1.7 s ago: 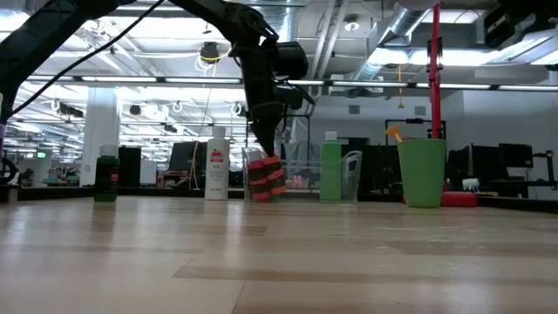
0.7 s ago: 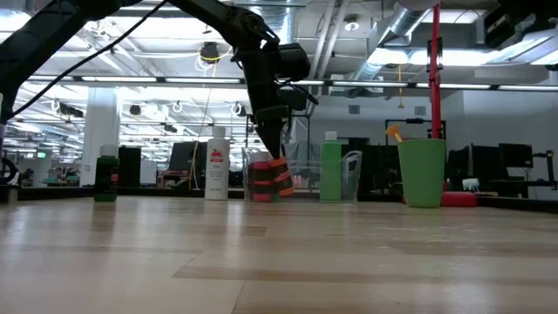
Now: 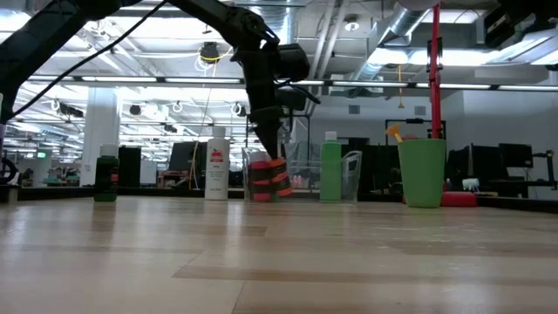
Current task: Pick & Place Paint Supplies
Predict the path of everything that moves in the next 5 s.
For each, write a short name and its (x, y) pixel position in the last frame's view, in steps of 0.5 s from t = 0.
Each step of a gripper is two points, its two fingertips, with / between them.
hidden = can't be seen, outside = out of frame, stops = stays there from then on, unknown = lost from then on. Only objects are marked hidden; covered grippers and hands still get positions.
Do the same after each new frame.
robot's left gripper: (272, 153)/(272, 154) (275, 152)/(274, 154) (280, 151)/(277, 153) (279, 151)/(277, 153) (286, 143)/(281, 144) (283, 153)/(277, 154) (284, 152)/(277, 155) (283, 134)/(278, 137) (250, 32)/(254, 28) (143, 16)/(154, 12) (118, 27)/(130, 18)

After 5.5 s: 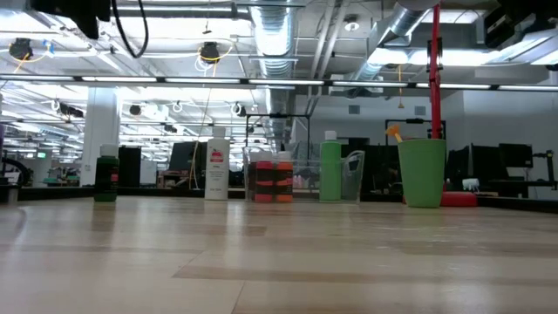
purple paint bottle: (0, 144) (0, 144) (0, 144) (0, 144) (1, 147) (7, 150) (62, 142) (218, 98) (276, 88) (296, 118) (293, 148)
robot's left gripper: (94, 26)/(105, 11) outside (24, 41)/outside outside outside (2, 98)/outside (70, 92)/(69, 85) (210, 67)/(215, 61) (268, 58)/(273, 53) (285, 103)/(290, 100) (283, 130)/(288, 129)

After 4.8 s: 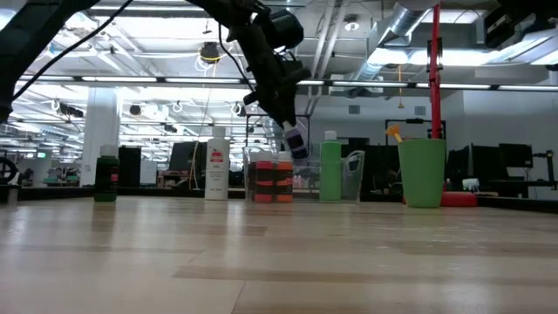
purple paint bottle: (295, 142) (291, 157) (289, 171) (287, 174) stops
robot's left gripper: (285, 121)/(290, 120) (282, 136)/(287, 135) (282, 148)/(287, 148) (279, 152)/(283, 152) (277, 153)/(283, 153) (276, 153)/(283, 153) (276, 153)/(284, 153) (276, 118)/(283, 116) (184, 13)/outside outside outside

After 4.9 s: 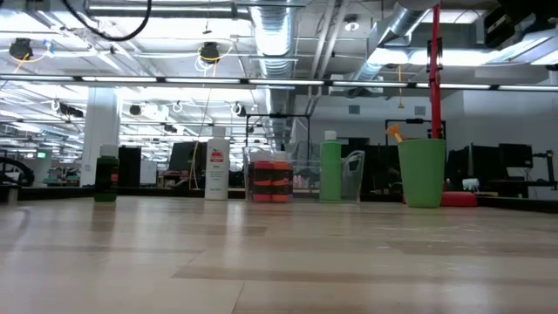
dark navy paint bottle: hidden hidden hidden hidden hidden (79, 136) (191, 100) (264, 95) (284, 124) (281, 152) (280, 171)
robot's left gripper: outside outside outside outside outside (44, 100)/(42, 92) (188, 78)/(194, 71) (264, 61)/(271, 57) (275, 111)/(281, 110) (276, 142)/(281, 142) (277, 149)/(282, 149)

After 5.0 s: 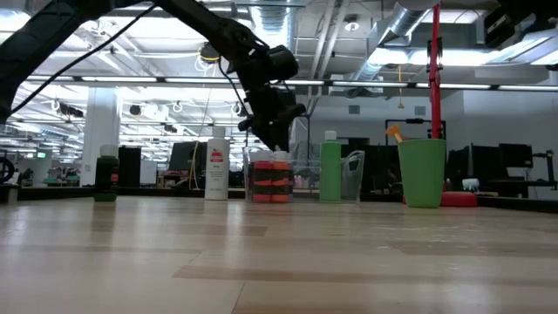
white paint bottle: (217, 165) (217, 165) (217, 165) (217, 165) (217, 165) (217, 165) (217, 165) (217, 165) (218, 161) (219, 157) (220, 154)
robot's left gripper: (277, 149)/(282, 149) (276, 155)/(282, 154) (275, 155)/(282, 154) (275, 154)/(283, 154) (261, 85)/(269, 82) (205, 91)/(217, 85) (207, 116)/(217, 111) (209, 131)/(219, 127) (214, 132)/(218, 131) (217, 131)/(219, 130) (216, 120)/(218, 119)

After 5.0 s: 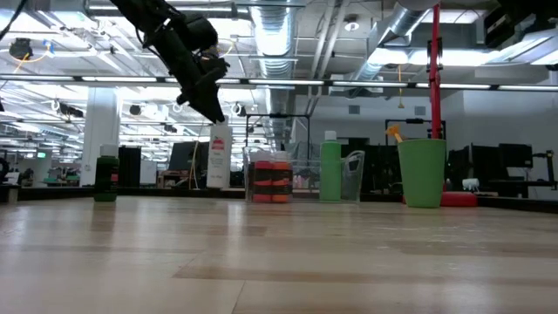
white paint bottle: (220, 154) (229, 117) (255, 93) (297, 105) (310, 132) (310, 153) (307, 167) stops
robot's left gripper: (216, 120)/(218, 119) (214, 83)/(217, 81) (237, 50)/(240, 48) (296, 61)/(298, 59) (306, 98)/(310, 96) (309, 122)/(312, 121) (305, 133)/(309, 132) (303, 130)/(310, 129) (278, 82)/(288, 75) (157, 87)/(169, 84) (111, 134)/(131, 131)

